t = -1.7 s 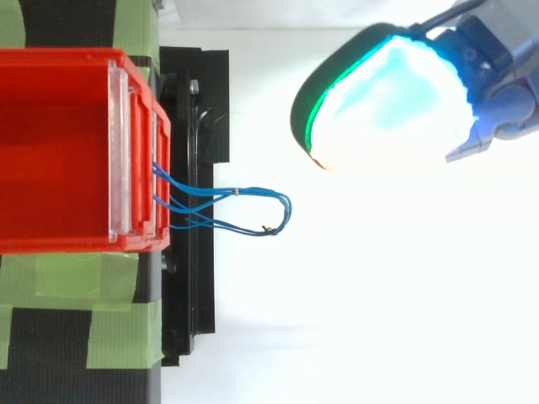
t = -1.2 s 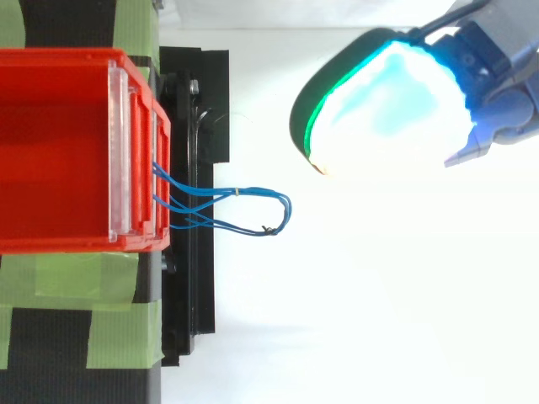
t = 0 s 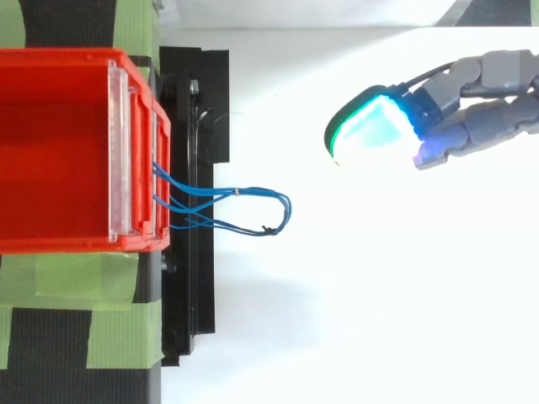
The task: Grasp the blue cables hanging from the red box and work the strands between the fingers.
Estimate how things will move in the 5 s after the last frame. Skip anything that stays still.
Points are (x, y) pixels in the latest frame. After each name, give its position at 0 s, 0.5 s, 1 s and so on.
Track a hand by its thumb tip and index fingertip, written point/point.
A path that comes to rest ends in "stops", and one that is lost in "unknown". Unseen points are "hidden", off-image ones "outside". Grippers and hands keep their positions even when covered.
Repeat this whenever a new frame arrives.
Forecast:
five-fingered robot hand: outside (494, 202)/(324, 137) (440, 210)/(289, 146) (397, 219)/(262, 137) (385, 224)/(256, 122) (373, 232)/(247, 120) (358, 257)/(231, 131) (354, 274)/(229, 136) (348, 280)/(232, 141) (279, 271)/(190, 176) (276, 284)/(178, 178)

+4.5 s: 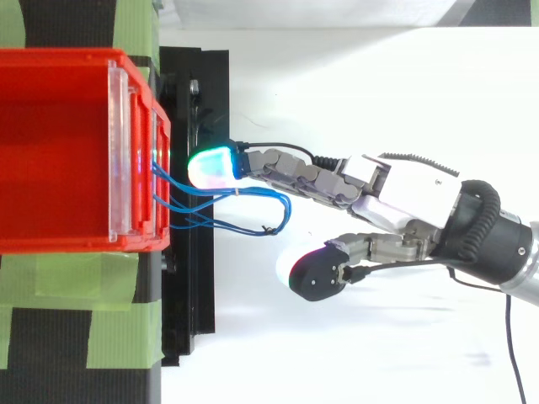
blue cable bundle: (229, 205) (229, 205) (229, 205) (228, 207) (228, 207) (228, 206) (228, 207) (228, 210) (231, 216) (240, 217) (245, 214)
five-fingered robot hand: (279, 271)/(190, 176) (276, 284)/(178, 178) (275, 293)/(171, 184) (275, 300)/(169, 191) (275, 302)/(166, 195) (274, 299)/(165, 193) (273, 298)/(164, 192) stops

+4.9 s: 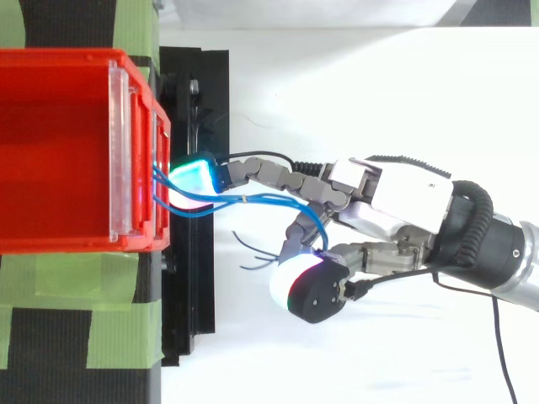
blue cable bundle: (245, 215) (247, 210) (248, 205) (250, 204) (252, 202) stops
five-fingered robot hand: (271, 294)/(167, 194) (267, 298)/(167, 196) (262, 301)/(167, 199) (261, 301)/(176, 201) (263, 299)/(186, 202) (264, 298)/(191, 202) (265, 297)/(195, 202) (265, 296)/(196, 202) (265, 296)/(196, 202) (265, 296)/(196, 202) (266, 299)/(199, 209)

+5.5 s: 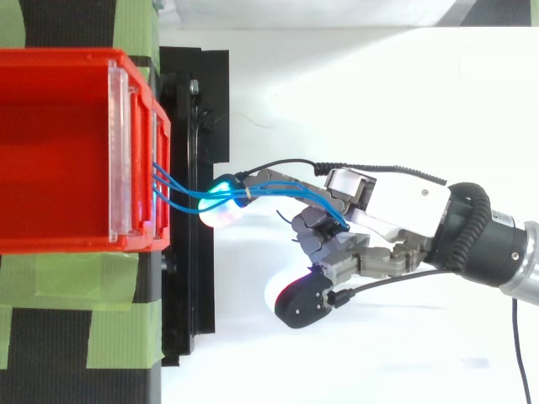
blue cable bundle: (256, 201) (255, 199) (261, 187) (261, 176) (265, 173) (268, 179) (268, 185) (269, 186) (271, 178) (272, 158) (275, 141)
five-fingered robot hand: (266, 303)/(203, 221) (254, 298)/(190, 223) (271, 269)/(205, 200) (274, 235)/(208, 186) (279, 225)/(211, 187) (280, 223)/(233, 205) (273, 219)/(254, 225) (267, 218)/(263, 231) (264, 207)/(268, 224) (258, 182)/(265, 194) (253, 167)/(257, 168)

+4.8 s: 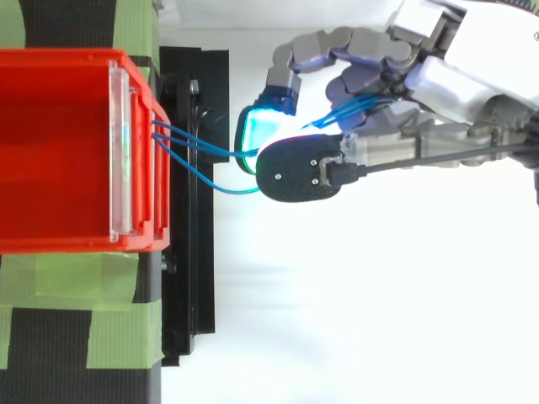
blue cable bundle: (272, 147) (279, 131) (280, 134) (282, 131) (283, 128) (284, 125) (282, 123) (283, 127) (282, 144) (280, 152) (279, 154)
five-fingered robot hand: (252, 172)/(260, 175) (255, 160)/(253, 157) (256, 166)/(259, 162) (256, 162)/(250, 152) (255, 157)/(240, 143) (255, 153)/(230, 133) (254, 149)/(227, 133) (256, 151)/(236, 142) (259, 174)/(241, 168) (262, 186)/(244, 181) (265, 190)/(247, 185)

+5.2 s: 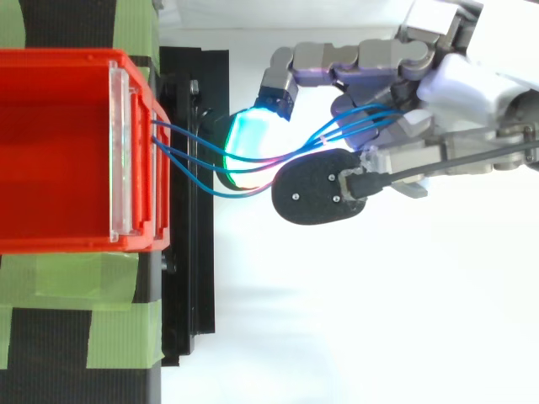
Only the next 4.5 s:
blue cable bundle: (279, 155) (281, 158) (283, 161) (283, 161) (283, 158) (284, 155) (284, 150) (285, 146) (284, 144) (283, 138)
five-fingered robot hand: (267, 191)/(248, 187) (272, 190)/(259, 194) (277, 189)/(269, 201) (271, 190)/(266, 201) (265, 189)/(262, 197) (263, 186)/(261, 192) (263, 179)/(258, 186) (264, 173)/(252, 182) (261, 170)/(248, 179) (250, 164)/(235, 173)

